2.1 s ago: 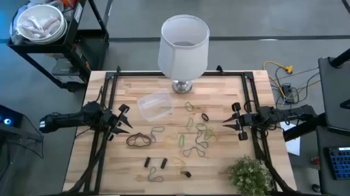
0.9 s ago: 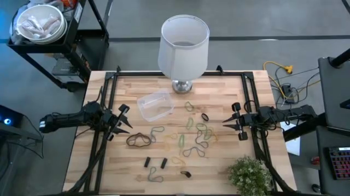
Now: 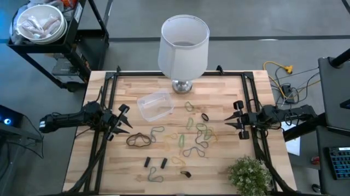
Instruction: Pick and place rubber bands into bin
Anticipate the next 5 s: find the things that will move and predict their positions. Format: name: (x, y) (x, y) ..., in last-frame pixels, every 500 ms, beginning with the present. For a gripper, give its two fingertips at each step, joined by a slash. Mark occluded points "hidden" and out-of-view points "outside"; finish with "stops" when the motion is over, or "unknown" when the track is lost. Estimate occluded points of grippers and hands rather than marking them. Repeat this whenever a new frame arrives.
robot's left gripper: (134, 129)/(132, 133) (134, 129)/(132, 133) (131, 127)/(129, 131) (130, 126)/(129, 131) (133, 118)/(131, 123) (139, 119)/(138, 123) (152, 120)/(151, 125) (148, 128)/(148, 132) (135, 129)/(136, 132) (131, 135)/(133, 138) (131, 134)/(132, 138)
robot's right gripper: (225, 123)/(224, 121) (225, 122)/(225, 120) (225, 122)/(225, 120) (225, 123)/(224, 121) (227, 121)/(227, 118) (224, 122)/(224, 119) (202, 116)/(202, 113) (199, 120)/(199, 118) (201, 125)/(201, 123) stops

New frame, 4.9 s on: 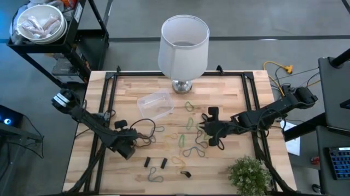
large black rubber band: (139, 140) (139, 140) (141, 139) (151, 127) (150, 105) (149, 104) (153, 107) stops
robot's left gripper: (132, 134)/(133, 138) (131, 135)/(131, 136) (138, 133)/(138, 133) (151, 121)/(151, 121) (148, 97)/(148, 97) (146, 98)/(146, 98) (153, 102)/(153, 102) (153, 101)/(154, 104) (153, 105)/(153, 109) (146, 127)/(146, 132) (143, 132)/(143, 136)
robot's right gripper: (199, 126)/(199, 124) (200, 130)/(200, 127) (200, 133)/(200, 131) (200, 133)/(200, 131) (200, 133)/(200, 131) (200, 133)/(200, 131) (200, 133)/(200, 131) (200, 133)/(200, 131) (203, 132)/(203, 130) (202, 123)/(202, 121) (202, 121)/(203, 119)

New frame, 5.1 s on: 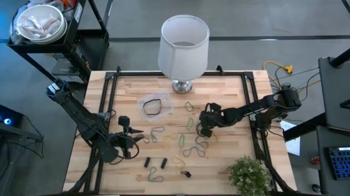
small wide black rubber band: hidden hidden hidden (197, 117) (182, 114) hidden hidden hidden (165, 109) stops
robot's left gripper: (143, 132)/(144, 136) (143, 132)/(144, 136) (143, 132)/(144, 136) (143, 132)/(144, 136) (143, 131)/(144, 136) (143, 131)/(144, 135) (143, 131)/(144, 135) (143, 134)/(143, 139) (133, 129)/(134, 133) (135, 132)/(136, 135) (137, 132)/(138, 136)
robot's right gripper: (203, 120)/(204, 118) (204, 120)/(205, 118) (205, 120)/(206, 119) (200, 120)/(200, 120) (183, 117)/(183, 117) (165, 107)/(165, 107) (164, 106)/(164, 105) (164, 108)/(164, 104) (180, 126)/(179, 122) (197, 139)/(196, 136) (203, 138)/(203, 135)

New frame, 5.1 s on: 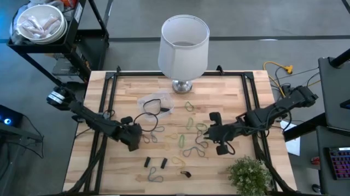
thin gray rubber band: (138, 138) (140, 138) (143, 137) (146, 128) (150, 118) (153, 109) stops
robot's left gripper: (138, 134)/(139, 137) (140, 137)/(140, 140) (142, 137)/(142, 137) (153, 126)/(153, 126) (152, 105)/(152, 105) (152, 104)/(152, 105) (151, 101)/(151, 102) (151, 99)/(153, 103) (148, 122)/(148, 128) (144, 137)/(143, 142) (144, 137)/(143, 142)
robot's right gripper: (204, 138)/(204, 135) (205, 138)/(204, 136) (204, 137)/(204, 135) (204, 134)/(204, 132) (204, 134)/(204, 132) (203, 134)/(203, 132) (203, 134)/(203, 132) (200, 134)/(200, 132) (192, 127)/(192, 126) (185, 137)/(185, 135) (182, 137)/(182, 135)

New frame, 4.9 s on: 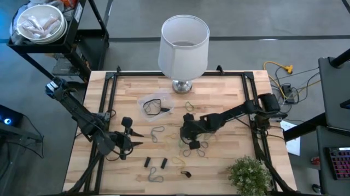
green rubber band: (182, 141) (182, 141) (182, 141) (182, 141) (182, 141) (181, 140) (176, 135) (165, 121) (160, 100) (158, 102) (158, 105)
robot's right gripper: (183, 136)/(183, 135) (183, 136)/(183, 134) (182, 135)/(182, 134) (182, 136)/(182, 133) (182, 137)/(182, 134) (186, 136)/(186, 136) (177, 135)/(177, 135) (163, 117)/(163, 117) (161, 98)/(161, 98) (159, 98)/(159, 98) (158, 101)/(159, 97)

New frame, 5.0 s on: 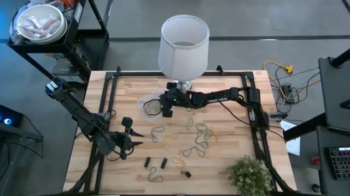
flat wide black rubber band: (147, 162) (147, 162) (147, 162) (147, 162) (147, 162) hidden hidden hidden hidden (154, 143) (153, 127)
robot's left gripper: (144, 137)/(143, 142) (145, 138)/(144, 143) (146, 150)/(144, 155) (147, 155)/(146, 159) (149, 158)/(148, 162) (151, 161)/(149, 165) (154, 159)/(152, 163) (153, 159)/(151, 163) (152, 159)/(152, 159) (155, 138)/(155, 138) (150, 112)/(150, 112)
robot's right gripper: (158, 101)/(159, 97) (168, 114)/(167, 110) (183, 139)/(182, 135) (188, 155)/(187, 152) stops

